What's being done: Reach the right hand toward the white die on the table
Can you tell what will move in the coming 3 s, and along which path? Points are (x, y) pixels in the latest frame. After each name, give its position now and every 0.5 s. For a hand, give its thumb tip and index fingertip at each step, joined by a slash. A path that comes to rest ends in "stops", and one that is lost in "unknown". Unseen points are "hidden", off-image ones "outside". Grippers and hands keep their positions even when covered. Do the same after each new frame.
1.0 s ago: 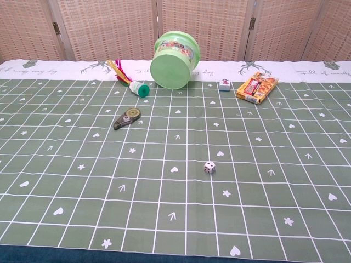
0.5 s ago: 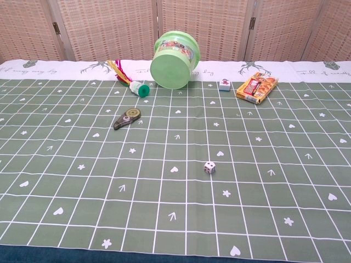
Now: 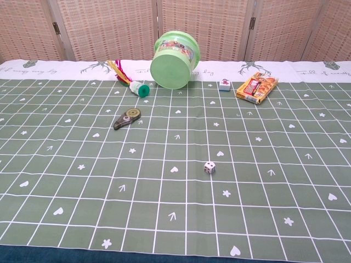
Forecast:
white die: (210, 168) (210, 168) (210, 168) (210, 168) (211, 166) (230, 150) (245, 126)
robot hand: outside (320, 136)/(289, 104) (241, 155)/(220, 134) (215, 168)/(200, 155) (212, 170)/(203, 161) (229, 154)/(224, 146) (258, 108)/(246, 73)

